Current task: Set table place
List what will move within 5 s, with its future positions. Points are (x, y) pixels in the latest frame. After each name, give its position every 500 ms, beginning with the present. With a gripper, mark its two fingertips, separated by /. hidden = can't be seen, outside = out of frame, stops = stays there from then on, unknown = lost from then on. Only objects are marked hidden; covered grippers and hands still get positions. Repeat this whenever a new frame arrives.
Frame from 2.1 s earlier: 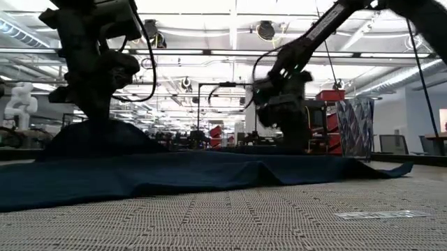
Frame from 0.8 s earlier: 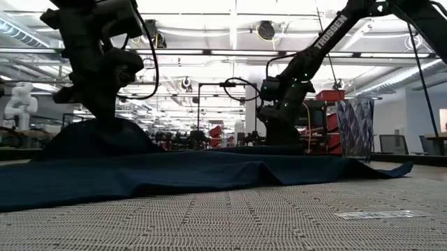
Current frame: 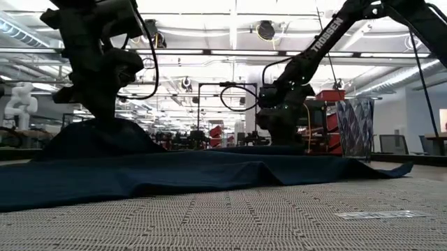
dark blue cloth napkin: (168, 169) (170, 162) (174, 150) (179, 144) (184, 139) (189, 134) (192, 132) (196, 131) (199, 129) (201, 128) (206, 138)
left gripper: (106, 125)/(112, 125) (109, 114)/(115, 114) (110, 90)/(115, 89) (110, 75)/(116, 74) (111, 64)/(116, 62) (112, 53)/(117, 51) (114, 50)/(119, 48) (116, 48)/(121, 46) (118, 45)/(123, 43) (109, 39)/(114, 37) (86, 55)/(94, 54)
right gripper: (277, 153)/(281, 153) (275, 126)/(280, 126) (280, 101)/(285, 102) (282, 88)/(286, 88) (283, 77)/(287, 78) (284, 66)/(288, 67) (293, 64)/(298, 65) (303, 62)/(308, 62) (312, 59)/(317, 60) (321, 50)/(327, 51) (342, 74)/(349, 74)

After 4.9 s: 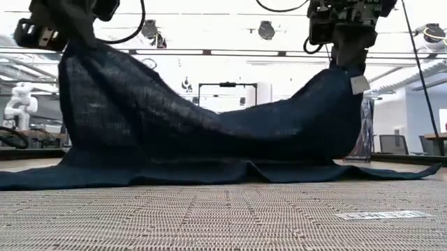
dark blue cloth napkin: (205, 137) (210, 145) (201, 137) (200, 136) (198, 136) (203, 134) (201, 131) (199, 132) (199, 132) (199, 132) (203, 137)
left gripper: (88, 49)/(95, 47) (80, 79)/(89, 78) (104, 62)/(111, 60) (107, 72)/(113, 70) (110, 82)/(115, 81) (118, 75)/(122, 73) (115, 74)/(119, 72) (109, 77)/(114, 75) (103, 73)/(108, 71) (97, 67)/(103, 65) (86, 67)/(93, 65)
right gripper: (339, 70)/(346, 70) (353, 86)/(360, 86) (315, 68)/(321, 69) (301, 67)/(307, 68) (288, 66)/(293, 66) (285, 58)/(290, 59) (295, 68)/(300, 68) (304, 74)/(310, 75) (317, 77)/(323, 77) (330, 78)/(337, 79) (343, 84)/(351, 84)

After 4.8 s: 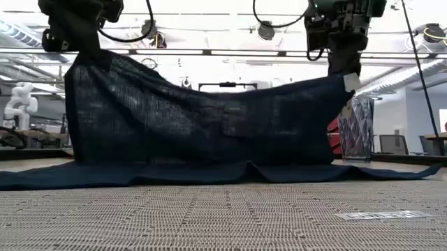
dark blue cloth napkin: (200, 132) (208, 143) (208, 141) (230, 167) (227, 169) (223, 170) (220, 171) (220, 171) (220, 171) (212, 170) (201, 168)
left gripper: (93, 63)/(99, 61) (77, 71)/(85, 70) (47, 91)/(60, 89) (44, 94)/(54, 94) (77, 98)/(88, 95) (110, 102)/(123, 95) (143, 105)/(158, 96) (148, 108)/(162, 100) (150, 109)/(165, 102) (151, 109)/(166, 103) (155, 109)/(170, 102)
right gripper: (338, 79)/(345, 79) (351, 91)/(359, 91) (376, 96)/(384, 96) (367, 77)/(397, 68) (351, 100)/(373, 94) (334, 123)/(349, 119) (318, 146)/(325, 144) (295, 155)/(302, 155) (301, 152)/(308, 152) (296, 155)/(303, 155) (279, 154)/(286, 154)

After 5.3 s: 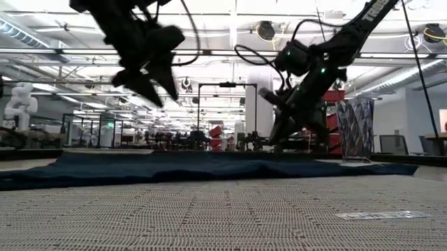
dark blue cloth napkin: (196, 168) (196, 168) (196, 168) (196, 168) (196, 168) (192, 168) (179, 167) (186, 167) (220, 167) (241, 167) hidden
beige woven placemat: (223, 204) (223, 204) (223, 204) (223, 204) (223, 204) (223, 204) (223, 204) (223, 204) (223, 204) (223, 196) (223, 176)
left gripper: (161, 107)/(176, 100) (211, 128)/(222, 119) (195, 156)/(202, 155) (193, 137)/(199, 134) (195, 135)/(205, 131) (191, 139)/(203, 139) (187, 140)/(198, 140) (169, 146)/(176, 146) (161, 153)/(168, 153) (160, 157)/(166, 157) (169, 155)/(175, 155)
right gripper: (269, 144)/(275, 144) (312, 134)/(320, 134) (329, 141)/(336, 140) (297, 147)/(303, 147) (294, 150)/(301, 150) (285, 159)/(292, 159) (267, 155)/(274, 155) (262, 147)/(268, 147) (293, 154)/(300, 154) (307, 158)/(314, 158) (295, 158)/(302, 158)

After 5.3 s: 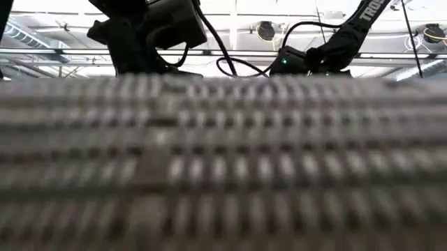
dark blue cloth napkin: hidden (234, 166) (229, 167) (227, 163) (222, 166) (215, 167) (206, 167) (204, 166) (219, 159) (231, 153) (217, 158)
beige woven placemat: (223, 164) (225, 194) (226, 206) (225, 202) (227, 205) (228, 206) (228, 206) (228, 206) (208, 196) (193, 188) (213, 198)
left gripper: (175, 153)/(180, 153) (177, 143)/(182, 142) (142, 155)/(148, 155) (126, 163)/(133, 162) (140, 154)/(148, 153) (121, 145)/(131, 144) (135, 144)/(143, 142) (141, 160)/(147, 160) (158, 145)/(165, 144) (171, 128)/(179, 125) (156, 135)/(164, 128)
right gripper: (288, 158)/(295, 158) (280, 157)/(287, 157) (281, 157)/(288, 157) (275, 152)/(282, 152) (265, 148)/(271, 148) (268, 155)/(274, 155) (260, 155)/(266, 155) (260, 152)/(267, 152) (275, 154)/(282, 154) (285, 155)/(292, 155) (259, 143)/(265, 145)

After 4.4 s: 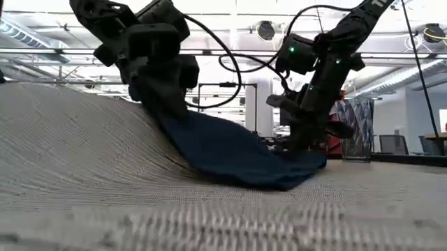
dark blue cloth napkin: (234, 152) (220, 157) (208, 162) (207, 162) (210, 161) (225, 157) (236, 155) (233, 161) (230, 167) stops
beige woven placemat: (189, 185) (209, 196) (225, 205) (225, 205) (222, 204) (208, 197) (199, 192) (211, 199) (223, 206) stops
left gripper: (175, 126)/(182, 124) (159, 134)/(167, 128) (138, 139)/(145, 129) (95, 154)/(102, 151) (89, 157)/(102, 154) (107, 146)/(119, 144) (122, 138)/(134, 136) (122, 142)/(136, 139) (122, 146)/(139, 142) (107, 157)/(122, 156) (94, 165)/(108, 167)
right gripper: (290, 157)/(298, 157) (264, 146)/(270, 147) (241, 132)/(246, 135) (239, 123)/(243, 127) (233, 117)/(238, 121) (235, 145)/(243, 148) (239, 164)/(249, 165) (250, 142)/(258, 145) (260, 121)/(266, 124) (318, 149)/(326, 151) (365, 172)/(374, 172)

